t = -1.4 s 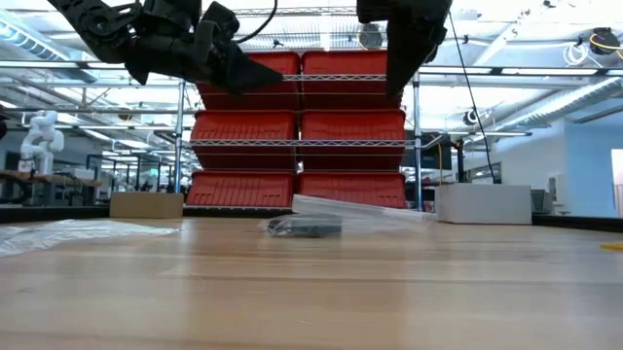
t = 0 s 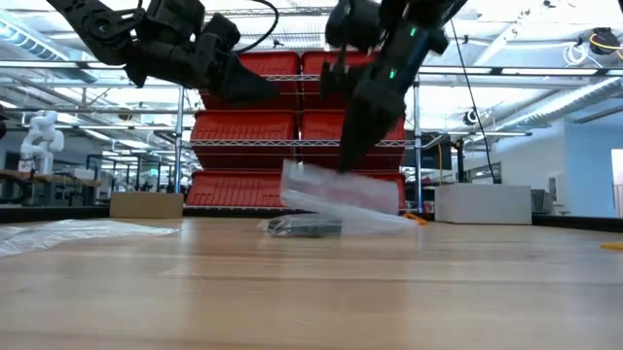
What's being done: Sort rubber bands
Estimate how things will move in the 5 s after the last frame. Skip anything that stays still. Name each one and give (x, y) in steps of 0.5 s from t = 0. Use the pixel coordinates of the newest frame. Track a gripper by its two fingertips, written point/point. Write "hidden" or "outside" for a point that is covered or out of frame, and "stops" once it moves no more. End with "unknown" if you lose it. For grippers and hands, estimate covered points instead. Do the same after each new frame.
clear zipper bag with white label: (346, 196) (347, 204) (349, 212) (350, 217) stops
robot's right gripper: (339, 173)/(339, 173) (352, 109)/(352, 109) (345, 138)/(346, 138) (355, 163)/(356, 164) (351, 216)/(352, 210) (347, 208)/(349, 203) (350, 214)/(350, 214) (349, 209)/(350, 207) (353, 226)/(354, 220) (351, 148)/(351, 148) (341, 178)/(343, 175)

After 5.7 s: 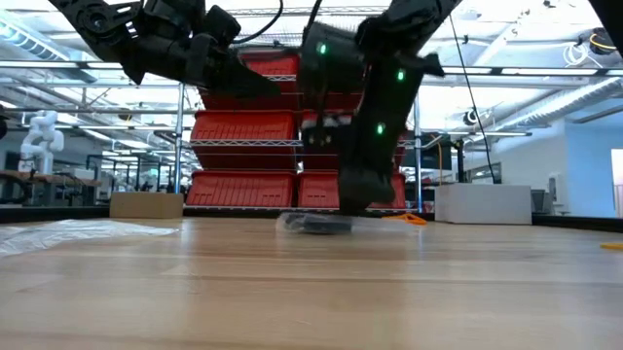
clear zipper bag with white label: (352, 218) (343, 172) (343, 200) (344, 221) (342, 208) (338, 154) (335, 101) (332, 94) (338, 100) (336, 94) (334, 87)
robot's left gripper: (280, 91)/(277, 89) (280, 92)/(276, 90) (281, 85)/(274, 80) (282, 84)/(277, 80) (282, 88)/(278, 85) (282, 74)/(273, 70) (289, 48)/(282, 41) (296, 26)/(287, 27) (293, 28)/(284, 26) (294, 11)/(284, 7) outside
robot's right gripper: (344, 221)/(344, 221) (339, 133)/(339, 133) (342, 88)/(342, 88) (348, 200)/(347, 191) (346, 234)/(347, 229) (351, 114)/(351, 114) (357, 47)/(357, 47) (357, 45)/(357, 45) (359, 47)/(359, 47) (355, 36)/(355, 36) (355, 25)/(355, 25)

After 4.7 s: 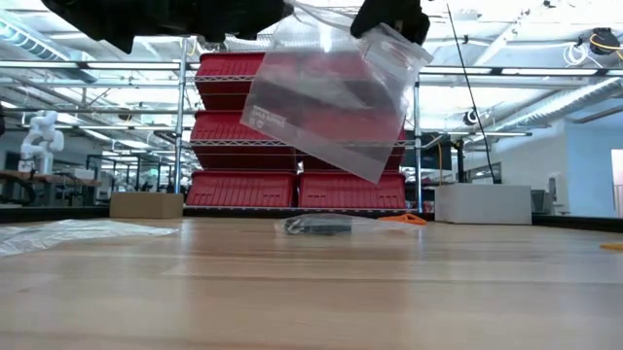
clear zipper bag with white label: (336, 91) (333, 85) (331, 79) (331, 83) stops
robot's left gripper: (293, 8)/(283, 4) outside outside (310, 12)/(310, 12) (312, 22)/(312, 22) (308, 9)/(308, 9) stops
robot's right gripper: (355, 32)/(355, 32) (354, 19)/(354, 19) (351, 13)/(351, 13) outside/(365, 8) outside (347, 32)/(347, 32) (342, 15)/(344, 17) (343, 15)/(344, 17) (348, 22)/(350, 23) (352, 23)/(353, 24) (351, 27)/(353, 28)

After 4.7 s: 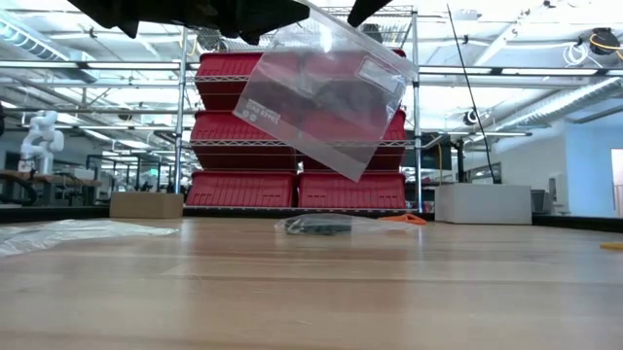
clear zipper bag with white label: (326, 89) (330, 83) (334, 76) (338, 71) (345, 74) (351, 76) (352, 78) (353, 79) (351, 80) (345, 82) (331, 87)
robot's right gripper: (352, 23)/(354, 24) (348, 35)/(350, 35) (344, 48)/(344, 48) (345, 21)/(345, 21) (353, 28)/(353, 28) (357, 26)/(357, 27) outside/(362, 4) (357, 14)/(357, 14) (356, 6)/(356, 6) (355, 8)/(355, 8) (345, 44)/(345, 44)

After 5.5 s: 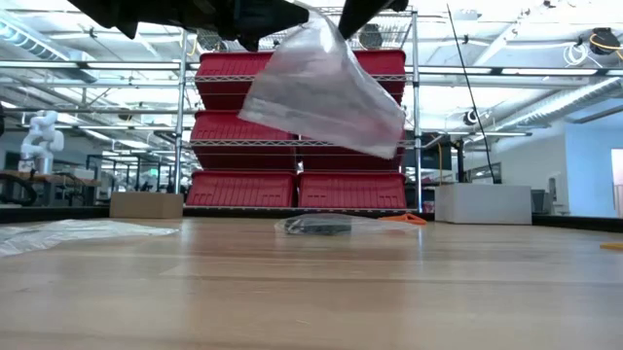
clear zipper bag with white label: (327, 89) (349, 88) (319, 97) (317, 99) (307, 100) (288, 98) (275, 95) (263, 92) (254, 90) (288, 92) (319, 96)
robot's left gripper: (308, 17)/(308, 17) (307, 18)/(307, 18) (307, 18)/(307, 18) (306, 25)/(306, 25) stops
robot's right gripper: (340, 39)/(340, 39) (345, 16)/(345, 16) (333, 59)/(333, 59) (337, 82)/(337, 82) (298, 89)/(300, 91) (292, 82)/(298, 87) (289, 88)/(289, 88) (278, 88)/(278, 89) (260, 62)/(264, 68) (283, 54)/(291, 68) outside

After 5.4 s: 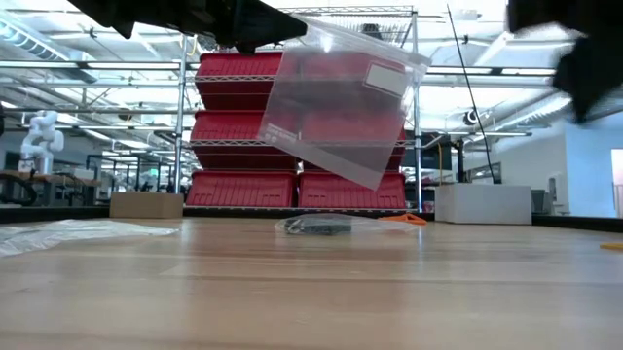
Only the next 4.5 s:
large tan rubber band: hidden hidden hidden hidden hidden (444, 31) (376, 14) (369, 13) (367, 16) (369, 20)
robot's right gripper: (589, 108)/(579, 124) outside outside outside (552, 24)/(552, 24) outside outside outside outside outside

